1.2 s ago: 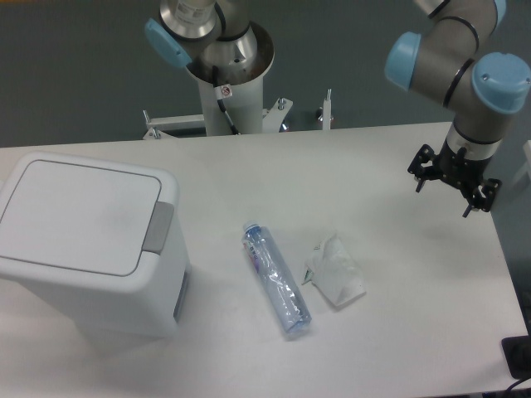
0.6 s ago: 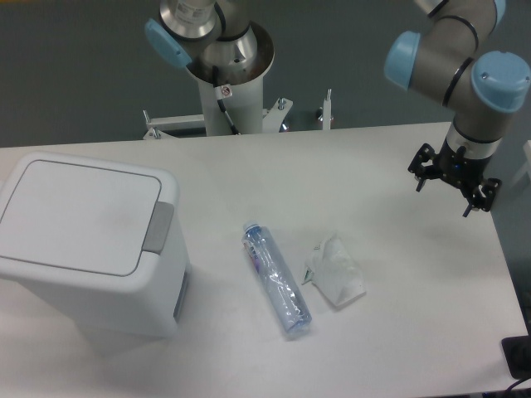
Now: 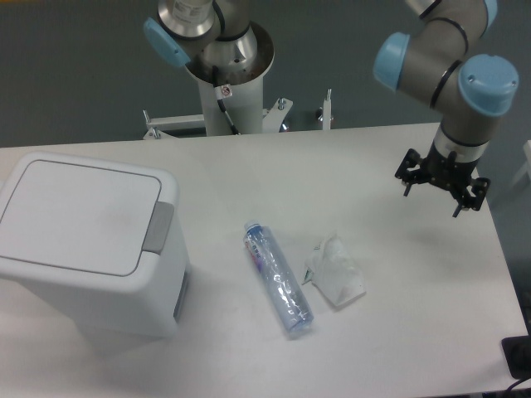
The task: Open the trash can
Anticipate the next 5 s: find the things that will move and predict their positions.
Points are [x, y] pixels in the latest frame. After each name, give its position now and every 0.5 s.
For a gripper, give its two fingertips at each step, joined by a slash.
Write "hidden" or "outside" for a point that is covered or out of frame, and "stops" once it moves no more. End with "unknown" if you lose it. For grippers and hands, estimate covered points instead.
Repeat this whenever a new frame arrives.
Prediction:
white trash can lid: [79, 216] [79, 216] [79, 216] [79, 216] [79, 216] [79, 216] [79, 216] [53, 199] [23, 179] [17, 178] [16, 179]
gripper: [449, 216]/[403, 197] [438, 230]/[390, 218] [411, 267]/[358, 264] [324, 287]/[263, 279] [257, 258]/[193, 245] [248, 246]/[183, 231] [211, 239]/[148, 222] [217, 251]/[155, 235] [219, 254]/[158, 239] [219, 254]/[158, 239] [257, 254]/[194, 240]

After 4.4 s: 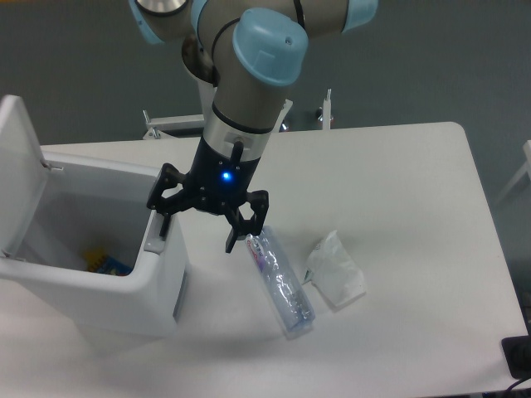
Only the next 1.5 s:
gripper: [219, 254]/[158, 239] [245, 255]/[182, 240] [344, 255]/[284, 243] [419, 240]/[364, 224]

